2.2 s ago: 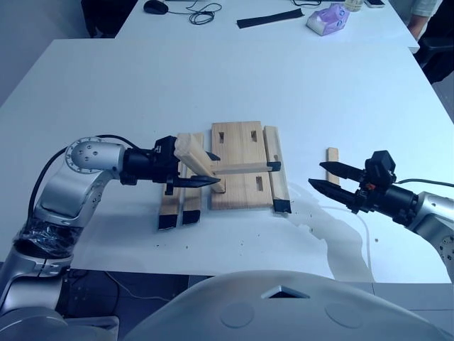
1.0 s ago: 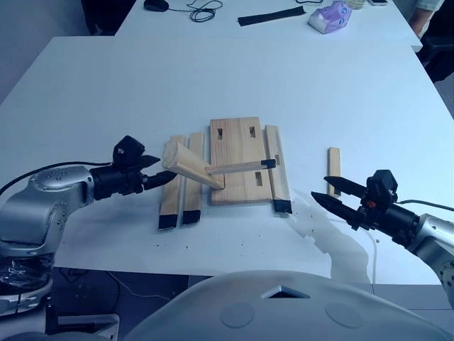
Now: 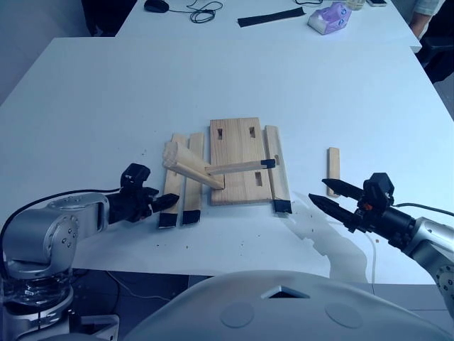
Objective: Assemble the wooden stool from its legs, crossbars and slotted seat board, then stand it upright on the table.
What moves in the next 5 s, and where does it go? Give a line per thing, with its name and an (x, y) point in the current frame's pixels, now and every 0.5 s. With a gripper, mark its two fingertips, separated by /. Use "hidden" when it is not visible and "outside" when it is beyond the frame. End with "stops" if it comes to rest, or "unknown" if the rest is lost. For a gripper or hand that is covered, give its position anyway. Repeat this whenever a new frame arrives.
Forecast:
wooden leg with black tape: (174, 180) (168, 177) (163, 174) (157, 171) (157, 171) (156, 170) (149, 165) (141, 160) (130, 156) (130, 161) (130, 164)
left gripper: (179, 197)/(160, 192) (173, 191)/(154, 185) (167, 186)/(149, 178) (161, 180)/(143, 171) (153, 171)/(135, 161) (155, 170)/(137, 161) (148, 165)/(130, 155) (140, 159)/(122, 148) (128, 156)/(111, 142) (131, 161)/(114, 151) (135, 170)/(118, 162)
right gripper: (309, 194)/(321, 180) (307, 195)/(321, 181) (306, 197)/(320, 183) (305, 198)/(320, 185) (304, 199)/(319, 186) (304, 201)/(319, 188) (304, 201)/(319, 188) (304, 202)/(319, 188) (305, 202)/(319, 188) (305, 204)/(320, 190) (305, 205)/(320, 192)

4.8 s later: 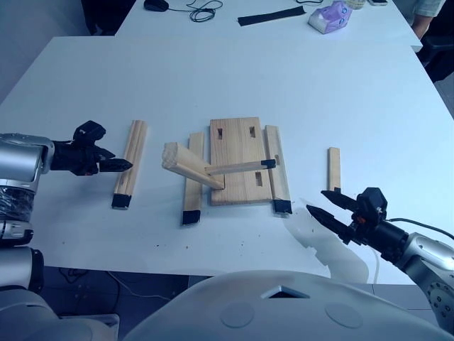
wooden leg with black tape: (131, 163) (129, 164) (129, 164) (128, 164) (126, 164) (126, 164) (126, 164) (126, 164) (126, 164) (128, 166) (142, 171)
left gripper: (133, 165)/(116, 156) (138, 179)/(123, 171) (139, 181)/(122, 172) (138, 174)/(120, 166) (137, 168)/(118, 159) (132, 162)/(113, 152) (128, 158)/(109, 148) (130, 163)/(111, 152) (127, 161)/(108, 149) (131, 165)/(112, 152) (146, 170)/(129, 155)
right gripper: (306, 205)/(321, 192) (305, 205)/(320, 192) (304, 207)/(319, 194) (303, 209)/(318, 195) (302, 210)/(318, 197) (301, 210)/(317, 197) stops

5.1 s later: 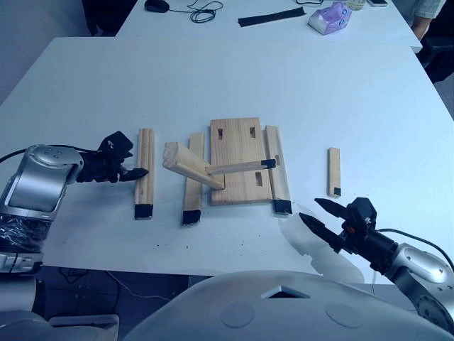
wooden leg with black tape: (145, 173) (148, 174) (148, 174) (148, 174) (148, 174) (148, 174) (148, 174) (148, 174) (148, 174) (144, 174) (134, 174)
left gripper: (149, 171)/(133, 156) (161, 171)/(145, 156) (160, 168)/(149, 158) (154, 169)/(148, 161) (147, 173)/(143, 163) (140, 176)/(139, 166) (141, 180)/(140, 169) (144, 183)/(142, 172) (144, 185)/(143, 174) (139, 187)/(137, 176) (127, 187)/(125, 176)

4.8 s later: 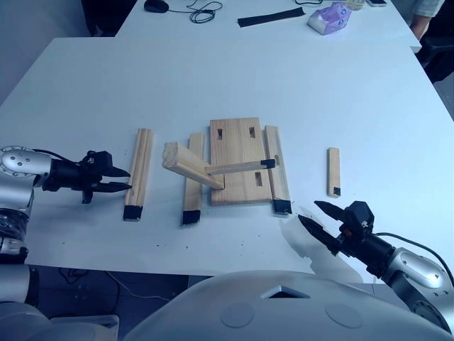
wooden leg with black tape: (139, 173) (126, 175) (154, 181) (176, 177) (170, 175) (163, 173) (166, 179) (166, 179) (167, 179) (157, 172) (151, 161)
left gripper: (132, 186)/(131, 175) (121, 188)/(118, 178) (147, 193)/(147, 182) (168, 188)/(168, 177) (162, 186)/(162, 175) (155, 183)/(152, 173) (149, 185)/(143, 178) (158, 190)/(149, 186) (167, 195)/(155, 195) (153, 187)/(139, 187) (146, 174)/(132, 173)
right gripper: (298, 215)/(314, 202) (302, 215)/(318, 200) (304, 211)/(318, 196) (301, 211)/(316, 195) (302, 212)/(316, 197) (309, 210)/(322, 195) (308, 214)/(323, 199) (305, 215)/(321, 200) (302, 216)/(318, 201) (300, 215)/(315, 200) (297, 216)/(313, 201)

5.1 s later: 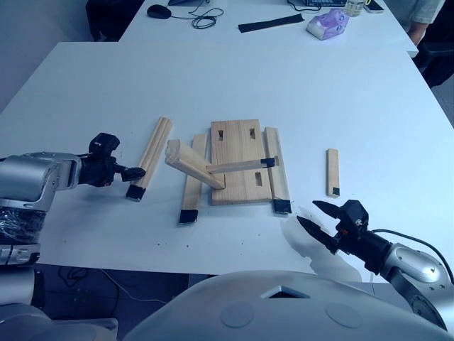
wooden leg with black tape: (150, 158) (149, 158) (156, 161) (165, 165) (174, 170) (181, 169) (188, 168) stops
wooden leg with black tape: (194, 179) (194, 179) (195, 181) (197, 185) (199, 188) stops
left gripper: (145, 171)/(131, 170) (154, 174)/(139, 172) (160, 178)/(145, 176) (166, 183)/(151, 180) (171, 188)/(157, 184) (179, 185)/(166, 182) (187, 183)/(176, 180) (191, 179)/(181, 176) (185, 168)/(176, 165) (193, 171)/(177, 167) (198, 178)/(176, 173)

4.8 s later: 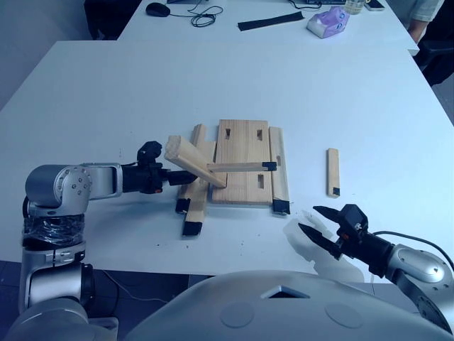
wooden leg with black tape: (191, 168) (191, 168) (192, 168) (186, 172) (180, 176) (174, 180) (174, 180) (174, 180) (174, 180) (173, 180) (149, 176)
left gripper: (197, 177)/(175, 173) (199, 179)/(178, 175) (196, 180)/(182, 180) (188, 179)/(177, 181) (180, 177)/(172, 181) (172, 175)/(167, 181) (174, 175)/(166, 181) (176, 176)/(165, 180) (180, 176)/(166, 179) (183, 183)/(168, 183) (155, 181)/(141, 177)
right gripper: (298, 223)/(313, 207) (297, 222)/(312, 206) (298, 223)/(313, 207) (305, 224)/(318, 206) (313, 225)/(324, 206) (321, 226)/(329, 205) (312, 228)/(323, 209) (303, 231)/(317, 214) (297, 230)/(312, 214) (291, 230)/(307, 215) (288, 233)/(305, 219)

